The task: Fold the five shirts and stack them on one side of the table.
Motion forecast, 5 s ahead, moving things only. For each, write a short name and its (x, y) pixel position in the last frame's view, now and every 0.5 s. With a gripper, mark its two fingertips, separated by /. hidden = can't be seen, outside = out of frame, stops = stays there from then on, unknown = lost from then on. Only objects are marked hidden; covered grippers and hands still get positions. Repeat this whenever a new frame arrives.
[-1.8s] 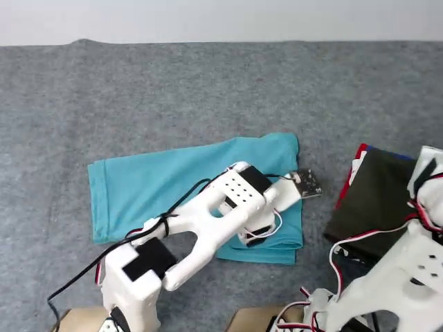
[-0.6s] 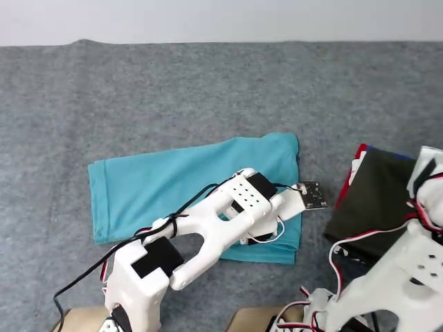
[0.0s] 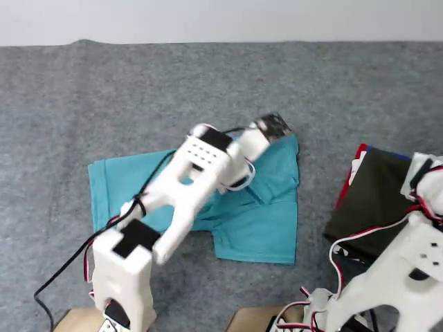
left gripper: (234, 192)/(229, 187) (230, 179)/(224, 176) (224, 169)/(218, 166) (230, 159)/(224, 155) (227, 161)/(220, 157) (212, 156)/(205, 153) (211, 151)/(204, 147) (222, 159)/(215, 155) (240, 176)/(233, 171) (264, 201)/(258, 196) (266, 200)/(260, 195)
right gripper: (419, 190)/(428, 193) (419, 190)/(428, 193) (419, 190)/(428, 193) (419, 190)/(428, 193) (419, 190)/(428, 193) (419, 190)/(427, 193) (417, 191)/(425, 194) (413, 189)/(421, 192) (408, 185)/(416, 188) stops

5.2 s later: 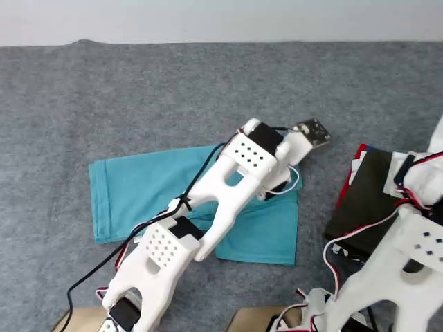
turquoise shirt: (206, 196) (206, 196) (206, 196) (206, 196) (206, 196) (206, 196) (206, 196) (206, 196) (206, 196) (202, 192) (197, 188)
left gripper: (267, 200)/(261, 194) (255, 210)/(249, 204) (242, 221)/(237, 215) (235, 222)/(230, 216) (231, 218)/(226, 212) (231, 222)/(225, 216) (243, 247)/(236, 235) (259, 263)/(251, 247) (263, 259)/(258, 250) (259, 228)/(255, 223) (248, 197)/(243, 193)
right gripper: (406, 184)/(414, 187) (409, 187)/(417, 190) (413, 190)/(421, 193) (414, 191)/(422, 194) (414, 191)/(422, 194) (414, 191)/(422, 194) (419, 194)/(427, 197) (429, 202)/(437, 205) stops

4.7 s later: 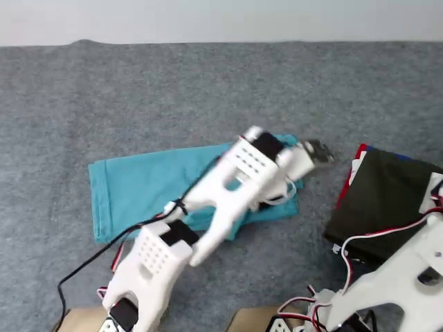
left gripper: (258, 210)/(253, 205) (242, 189)/(237, 185) (229, 174)/(223, 170) (231, 181)/(224, 174) (240, 192)/(231, 182) (223, 178)/(213, 169) (175, 155)/(161, 152) (114, 184)/(93, 185) (103, 196)/(83, 198) (108, 202)/(89, 203) (104, 207)/(95, 207)
right gripper: (434, 205)/(441, 209) (430, 202)/(437, 205) (427, 200)/(435, 203) (427, 200)/(435, 203) (427, 200)/(435, 203) (427, 200)/(435, 203) (402, 191)/(410, 193) (398, 190)/(406, 192) (398, 193)/(406, 193) (399, 195)/(407, 195) (398, 199)/(406, 199)

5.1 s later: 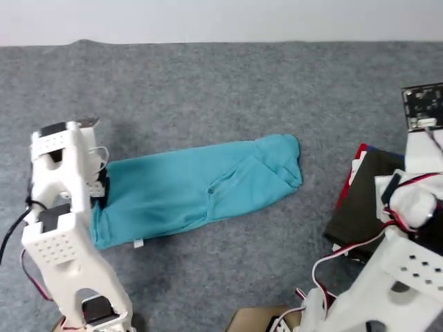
turquoise shirt: (190, 187) (165, 192) (170, 189) (191, 184) (206, 180) (212, 178) (214, 178) stops
left gripper: (102, 207)/(96, 207) (66, 209)/(60, 210) (89, 190)/(83, 190) (160, 169)/(153, 168) (214, 159)/(208, 157) (241, 158)/(234, 155) (251, 160)/(243, 156) (262, 162)/(252, 157) (255, 148)/(241, 143) (211, 166)/(199, 161) (211, 174)/(201, 168)

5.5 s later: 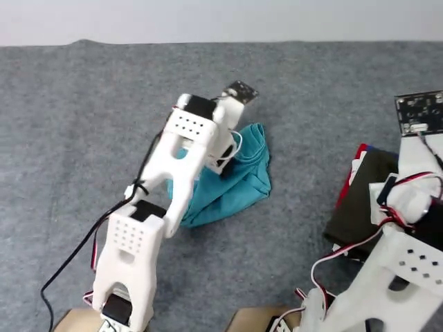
turquoise shirt: (217, 177) (219, 177) (225, 180) (225, 180) (225, 180) (226, 181) (229, 184) (231, 185) (232, 186) stops
left gripper: (224, 176)/(216, 171) (257, 192)/(251, 186) (276, 223)/(269, 215) (246, 186)/(236, 178) (236, 172)/(226, 165) (247, 179)/(240, 174) (267, 202)/(260, 196) (276, 197)/(270, 192) (274, 205)/(267, 198) (280, 212)/(274, 206) (240, 172)/(234, 168)
right gripper: (393, 205)/(401, 205) (393, 205)/(401, 205) (393, 205)/(401, 205) (393, 205)/(401, 205) (393, 205)/(401, 205) (392, 207)/(400, 206) (389, 209)/(398, 209) (389, 209)/(397, 208) (389, 209)/(397, 208) (389, 209)/(397, 208) (382, 207)/(390, 206)

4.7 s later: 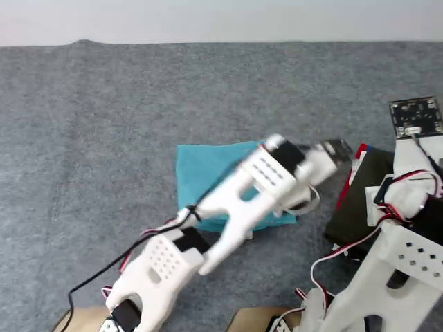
left gripper: (284, 215)/(278, 209) (211, 144)/(204, 140) (116, 137)/(108, 138) (47, 172)/(40, 175) (14, 188)/(7, 193) (14, 188)/(7, 193) (13, 188)/(7, 193) (13, 187)/(6, 192) (14, 188)/(7, 193) (19, 189)/(11, 194) (20, 189)/(12, 194)
right gripper: (389, 209)/(397, 208) (377, 206)/(386, 205) (310, 201)/(318, 199) (239, 210)/(247, 207) (203, 220)/(209, 216) (188, 227)/(194, 222) (178, 223)/(184, 218) (167, 219)/(174, 214) (245, 163)/(252, 161) (261, 163)/(268, 162) (263, 165)/(270, 164)

